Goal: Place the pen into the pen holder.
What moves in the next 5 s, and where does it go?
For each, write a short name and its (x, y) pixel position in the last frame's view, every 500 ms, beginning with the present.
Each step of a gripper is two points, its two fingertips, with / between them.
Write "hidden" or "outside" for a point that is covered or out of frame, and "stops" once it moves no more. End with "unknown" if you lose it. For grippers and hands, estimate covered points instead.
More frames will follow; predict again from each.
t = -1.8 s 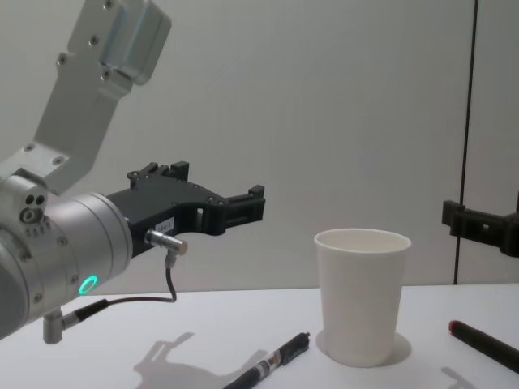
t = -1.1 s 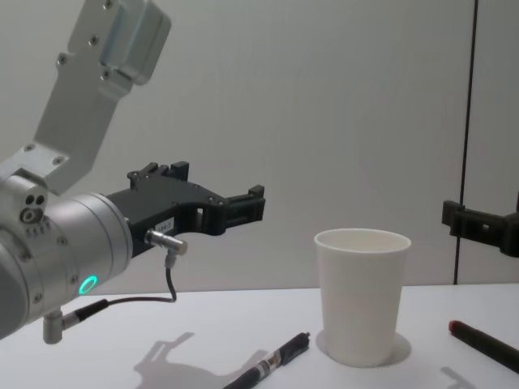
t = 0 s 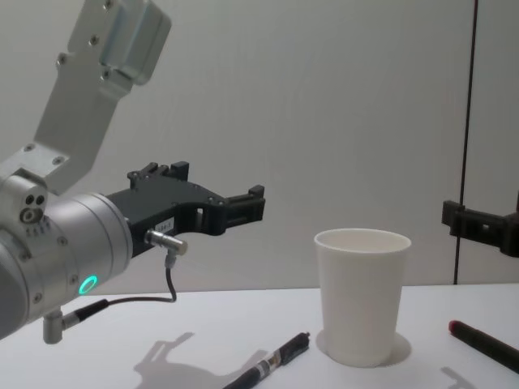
right gripper: (447, 213)/(517, 203) (447, 213)/(517, 203) (447, 213)/(517, 203) (462, 211)/(517, 202) (472, 215)/(517, 207) (467, 244)/(517, 234) (461, 284)/(517, 271) (458, 312)/(517, 298) (457, 328)/(517, 314) (457, 334)/(517, 318) (453, 340)/(517, 324)

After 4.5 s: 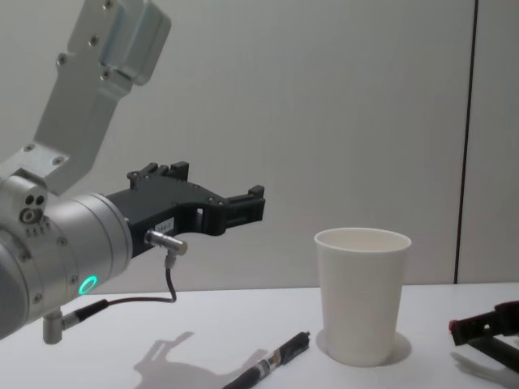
black marker with red ends: (500, 352) (500, 352) (500, 352) (500, 352) (499, 351) (498, 349) (497, 348) (497, 298) (495, 227) (482, 148) (394, 67)
right gripper: (457, 334)/(517, 318) (453, 340)/(517, 324) (452, 344)/(517, 327) (460, 344)/(514, 330) (468, 341)/(506, 330) (473, 337)/(499, 329) (478, 334)/(491, 328) (474, 284)/(488, 280) (470, 212)/(484, 207) (453, 124)/(469, 119) (372, 42)/(388, 36)

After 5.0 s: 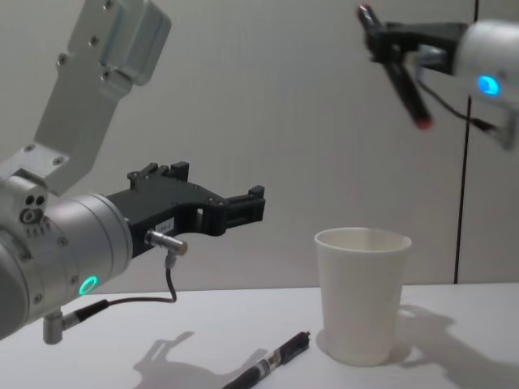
black marker with red ends: (394, 67) (321, 68) (323, 93) (326, 119) (325, 150) (325, 184) (333, 203) (346, 217) (358, 234) (370, 242) (376, 268)
white paper cup: (362, 297) (362, 297) (362, 297) (362, 297) (362, 297) (362, 297) (362, 297) (362, 297) (370, 299) (380, 301) (383, 300)
right gripper: (372, 42)/(388, 36) (300, 43)/(317, 38) (301, 68)/(318, 63) (303, 94)/(320, 89) (302, 126)/(319, 121) (301, 160)/(318, 155) (307, 179)/(324, 174) (322, 194)/(339, 189) (335, 211)/(352, 205) (346, 218)/(364, 213) (340, 219)/(381, 215)

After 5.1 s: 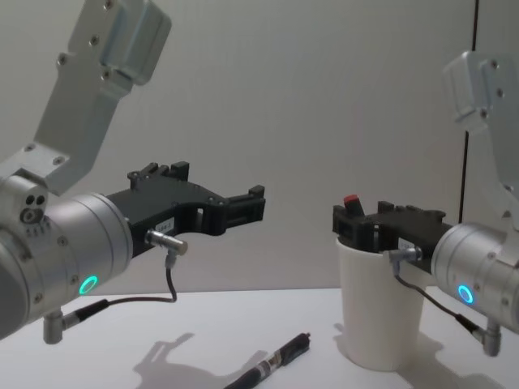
black marker with red ends: (377, 275) (376, 275) (373, 276) (373, 276) (373, 276) (374, 278) (377, 290) (380, 284) (382, 274) (380, 274) (376, 276)
black pen with label: (266, 367) (266, 367) (266, 367) (266, 367) (266, 367) (267, 369) (272, 380) (273, 375) (275, 365) (272, 365) (269, 367)
white paper cup: (383, 299) (383, 299) (383, 299) (383, 299) (383, 299) (383, 301) (387, 313) (390, 307) (392, 298) (390, 298) (386, 300)
left gripper: (182, 176)/(259, 203) (182, 176)/(259, 203) (182, 176)/(259, 203) (182, 176)/(259, 203) (182, 176)/(259, 203) (189, 192)/(266, 219) (207, 239)/(283, 262) (218, 255)/(294, 277) (227, 265)/(303, 285) stops
right gripper: (338, 220)/(384, 215) (336, 203)/(406, 197) (382, 120)/(455, 120) (466, 78)/(517, 82) (499, 166)/(517, 165) (516, 261)/(517, 255) outside outside outside outside outside

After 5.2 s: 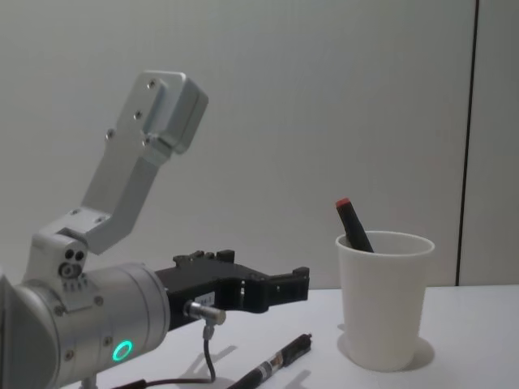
left gripper: (227, 264)/(304, 284) (233, 280)/(309, 300) (235, 287)/(311, 310) (238, 308)/(314, 331) (232, 325)/(308, 351) (230, 335)/(303, 367) (231, 345)/(302, 379) (230, 349)/(301, 383) (229, 351)/(301, 383) (230, 352)/(302, 383) (237, 355)/(299, 382)
right gripper: outside outside outside outside (517, 278)/(517, 271) (517, 278)/(517, 271) (514, 279)/(517, 272) (507, 286)/(517, 279) (502, 293)/(517, 286) (499, 300)/(517, 293) (499, 301)/(517, 293)

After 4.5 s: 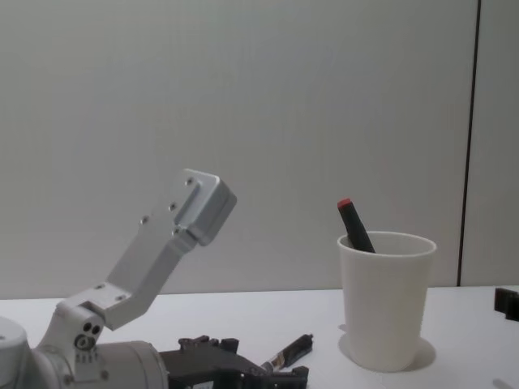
black pen with label: (269, 368) (268, 368) (267, 368) (266, 369) (266, 369) (266, 369) (267, 368) (268, 368) (267, 367) (259, 335) (243, 263)
left gripper: (230, 352)/(302, 383) (237, 355)/(299, 382) (244, 358)/(295, 380) (250, 360)/(292, 379) (252, 361)/(288, 377) (255, 362)/(284, 374) (257, 364)/(279, 373) (259, 364)/(276, 372) (259, 364)/(275, 371) (248, 333)/(264, 340) (231, 264)/(247, 270)

